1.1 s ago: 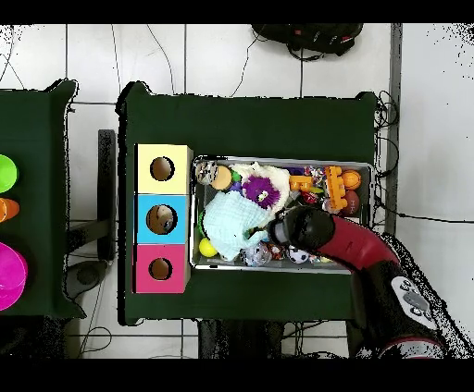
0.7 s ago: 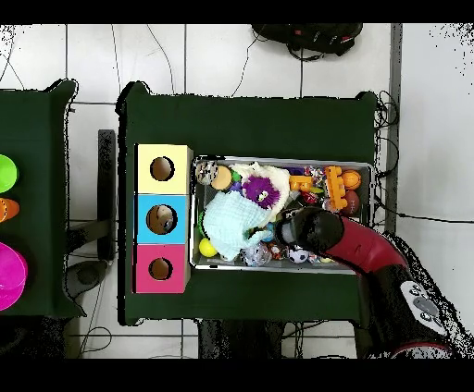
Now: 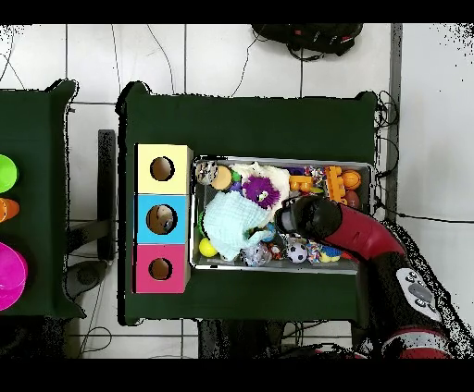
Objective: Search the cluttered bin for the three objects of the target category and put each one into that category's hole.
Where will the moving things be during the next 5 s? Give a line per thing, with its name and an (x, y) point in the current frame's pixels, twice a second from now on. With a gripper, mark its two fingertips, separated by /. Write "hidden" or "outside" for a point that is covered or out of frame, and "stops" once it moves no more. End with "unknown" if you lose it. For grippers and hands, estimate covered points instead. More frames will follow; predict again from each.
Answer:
gripper: (292, 211)/(296, 225) (288, 203)/(292, 217) (281, 209)/(281, 209) (280, 209)/(280, 209) (284, 200)/(288, 210) (286, 197)/(291, 210) (287, 198)/(291, 211) (285, 198)/(291, 213) (290, 193)/(295, 208) (303, 198)/(307, 214) (310, 210)/(314, 224)

